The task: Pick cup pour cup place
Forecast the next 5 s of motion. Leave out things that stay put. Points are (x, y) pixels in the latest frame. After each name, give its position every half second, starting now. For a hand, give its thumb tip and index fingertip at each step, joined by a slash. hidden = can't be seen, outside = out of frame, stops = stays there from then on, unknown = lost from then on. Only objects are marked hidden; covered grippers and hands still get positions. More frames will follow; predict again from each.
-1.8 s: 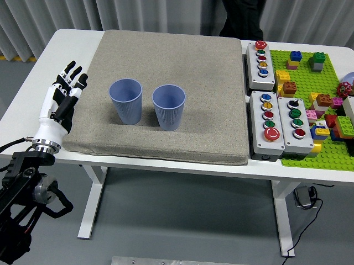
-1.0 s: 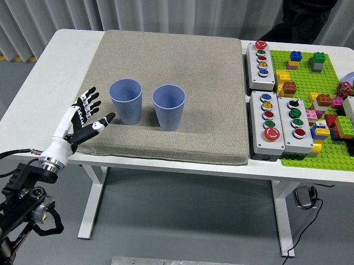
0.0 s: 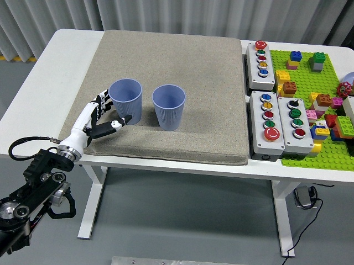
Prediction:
blue ribbed plastic cup: (127, 101) (127, 100) (127, 101) (127, 101) (128, 101) (129, 103) (128, 100) (131, 87) (141, 75) (143, 67) (149, 67)
white and black robot hand: (131, 116)/(114, 89) (139, 112)/(122, 92) (141, 110)/(124, 92) (143, 108)/(126, 90) (144, 106)/(127, 89) (145, 104)/(128, 89) (144, 101)/(127, 84) (147, 96)/(133, 71) (156, 91)/(145, 59) (156, 87)/(151, 50) (160, 87)/(159, 48)

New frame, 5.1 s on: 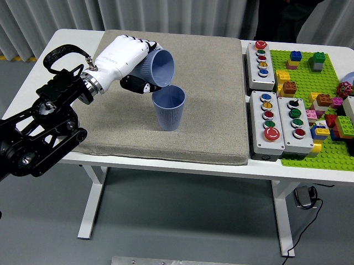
blue ribbed plastic cup: (150, 67) (151, 68) (152, 69) (153, 68) (154, 67) (153, 61) (127, 30) (108, 45) (107, 67) (111, 86) (117, 93)
white and black robot hand: (161, 87)/(161, 47) (158, 88)/(163, 50) (156, 87)/(165, 51) (156, 87)/(167, 51) (157, 86)/(169, 52) (157, 80)/(168, 43) (145, 51)/(131, 9) (126, 47)/(102, 26) (126, 67)/(101, 52) (128, 83)/(104, 71) (135, 91)/(112, 79)

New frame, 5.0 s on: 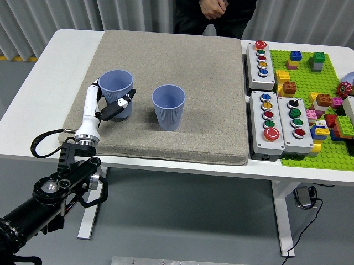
blue ribbed plastic cup: (117, 93) (117, 98) (118, 102) stops
white and black robot hand: (135, 91)/(112, 79) (134, 96)/(112, 85) (135, 100)/(113, 89) (137, 101)/(114, 90) (138, 102)/(114, 89) (136, 105)/(112, 90) (136, 109)/(110, 91) (129, 111)/(104, 84) (117, 104)/(92, 75) (68, 71)/(74, 63) (43, 60)/(64, 61)

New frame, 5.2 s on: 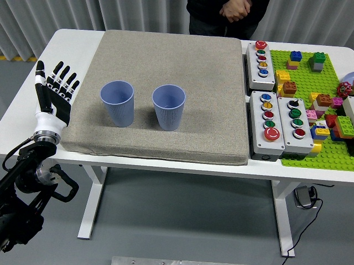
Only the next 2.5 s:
white and black robot hand: (40, 61)/(62, 62) (40, 65)/(62, 66) (42, 69)/(64, 70) (44, 72)/(65, 73) (44, 70)/(65, 71) (45, 65)/(67, 65)

